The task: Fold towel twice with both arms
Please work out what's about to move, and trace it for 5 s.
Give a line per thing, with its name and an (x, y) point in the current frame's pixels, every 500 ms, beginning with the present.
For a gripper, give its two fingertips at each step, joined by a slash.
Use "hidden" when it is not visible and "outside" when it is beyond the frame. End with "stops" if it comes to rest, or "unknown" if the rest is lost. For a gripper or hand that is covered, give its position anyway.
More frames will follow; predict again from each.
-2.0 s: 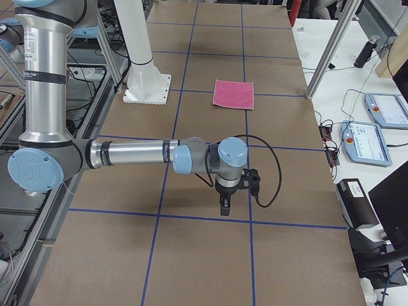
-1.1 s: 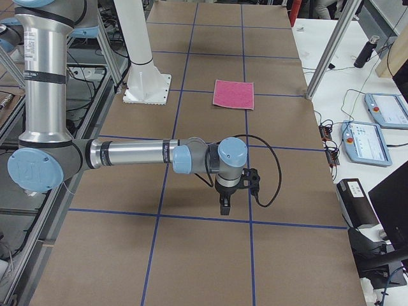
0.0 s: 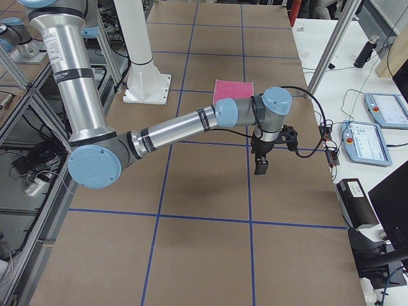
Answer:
robot's left gripper: (253, 3)/(252, 9) (251, 29)/(251, 33) (239, 47)/(242, 50) (225, 65)/(229, 68) (216, 74)/(219, 77) (215, 75)/(219, 79) (216, 77)/(219, 81) (217, 79)/(219, 82) stops
robot's right gripper: (255, 150)/(258, 169) (255, 133)/(257, 152) (254, 122)/(253, 141) (244, 116)/(243, 133) (242, 113)/(241, 129) (240, 104)/(238, 120) (238, 101)/(235, 116) (237, 100)/(235, 116) (236, 100)/(234, 115) (234, 99)/(231, 115) (228, 93)/(225, 107)

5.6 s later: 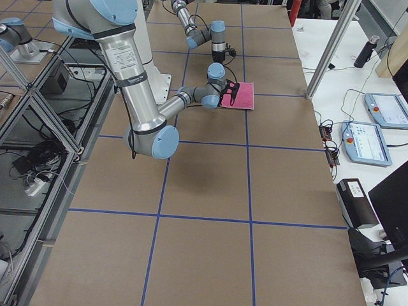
pink and grey towel: (233, 94) (233, 94) (233, 94) (234, 94) (234, 94) (236, 94) (238, 94) (242, 93) (245, 93) stops
robot's left gripper: (220, 80)/(220, 80) (220, 80)/(220, 80) (220, 80)/(220, 80) (220, 80)/(220, 80) (220, 79)/(220, 79) (221, 78)/(221, 78) (225, 76)/(225, 76) (237, 75)/(237, 75) (241, 77)/(241, 77) stops
robot's right gripper: (225, 90)/(220, 103) (222, 92)/(216, 105) (221, 94)/(216, 106) (221, 96)/(217, 105) (219, 102)/(219, 102) (219, 99)/(219, 99) (225, 98)/(225, 98) (230, 98)/(230, 98) (238, 99)/(238, 99) (246, 99)/(246, 99) (248, 100)/(248, 100)

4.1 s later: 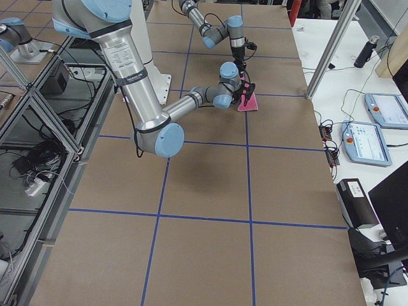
robot's left gripper: (241, 77)/(241, 77) (241, 77)/(241, 77) (243, 77)/(243, 77) (244, 78)/(244, 78) (245, 78)/(245, 78) (245, 78)/(245, 78) (245, 77)/(248, 78) (245, 75)/(251, 77) (253, 66)/(259, 68) (258, 50)/(266, 52) (257, 48)/(265, 51)
robot's right gripper: (239, 99)/(239, 99) (246, 99)/(246, 99) (249, 100)/(249, 100) (250, 100)/(250, 100) (251, 100)/(250, 100) (251, 100)/(251, 100) (252, 97)/(249, 103) (254, 93)/(248, 105) (255, 92)/(248, 105) (249, 98)/(245, 112) (245, 101)/(244, 114)

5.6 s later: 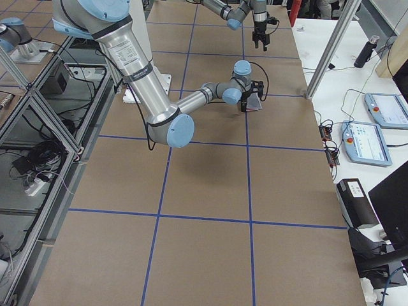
pink and grey towel: (251, 96) (251, 96) (251, 96) (251, 96) (249, 96) (246, 96) (239, 94) (229, 91) (222, 88) (216, 85) (213, 83)
robot's right gripper: (245, 98)/(244, 111) (246, 100)/(245, 110) (246, 101)/(246, 109) (247, 104)/(247, 107) (246, 103)/(246, 103) (243, 100)/(243, 100) (228, 93)/(228, 93) (213, 82)/(213, 82) (202, 70)/(202, 70) (204, 66)/(204, 73) (227, 64)/(226, 77)

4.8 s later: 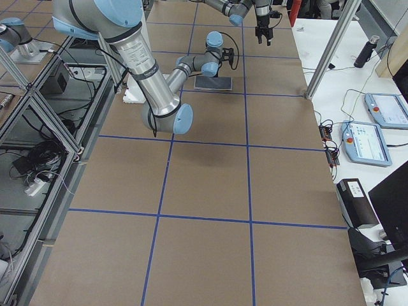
robot's left gripper: (260, 43)/(268, 45) (250, 41)/(258, 43) (222, 52)/(229, 54) (201, 68)/(206, 71) (196, 72)/(201, 75) (195, 73)/(200, 76) (195, 75)/(199, 78) (195, 76)/(198, 78) (196, 77)/(197, 78) (195, 77)/(195, 77) (206, 73)/(206, 73)
robot's right gripper: (215, 62)/(215, 74) (241, 73)/(241, 86) (254, 90)/(254, 105) (254, 97)/(254, 112) (254, 98)/(254, 113) stops

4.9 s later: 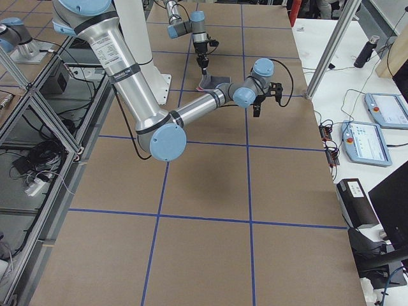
pink and grey towel: (214, 83) (217, 82) (221, 81) (223, 80) stops
robot's left gripper: (204, 74)/(204, 74) (220, 72)/(220, 72) (225, 72)/(225, 73) (228, 74)/(228, 74) (231, 76)/(231, 76) (230, 75)/(234, 76) (230, 75)/(238, 76) (235, 74)/(243, 75) (237, 76)/(246, 77) (240, 73)/(249, 74) (253, 53)/(261, 54)
robot's right gripper: (256, 101)/(255, 115) (256, 102)/(256, 117) (256, 104)/(256, 118) (256, 105)/(256, 119) (257, 105)/(256, 120) (257, 106)/(256, 120) (257, 108)/(257, 122) (257, 107)/(257, 121) (258, 108)/(257, 122) (259, 107)/(259, 121) (266, 114)/(268, 128)

